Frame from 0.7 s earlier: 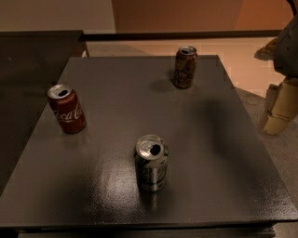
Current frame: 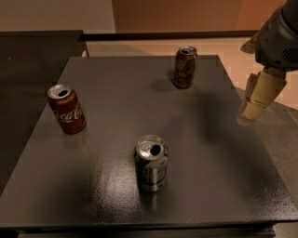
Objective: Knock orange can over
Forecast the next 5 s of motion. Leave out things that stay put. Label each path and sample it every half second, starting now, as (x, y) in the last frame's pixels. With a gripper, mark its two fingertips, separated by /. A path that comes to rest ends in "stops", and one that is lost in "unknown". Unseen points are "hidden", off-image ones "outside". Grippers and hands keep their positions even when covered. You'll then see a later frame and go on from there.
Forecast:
orange LaCroix can: (185, 67) (185, 67) (185, 67) (185, 67) (185, 67) (185, 67) (184, 66) (182, 66) (181, 68) (179, 71) (174, 80)
robot gripper: (243, 123)/(242, 49) (219, 111)/(227, 48) (202, 98)/(218, 46) (191, 85)/(211, 44) (185, 75)/(204, 45) (182, 70)/(193, 52) (180, 68)/(183, 58) (178, 69)/(180, 58) (177, 72)/(178, 61) (178, 78)/(176, 66) (175, 89)/(170, 76)

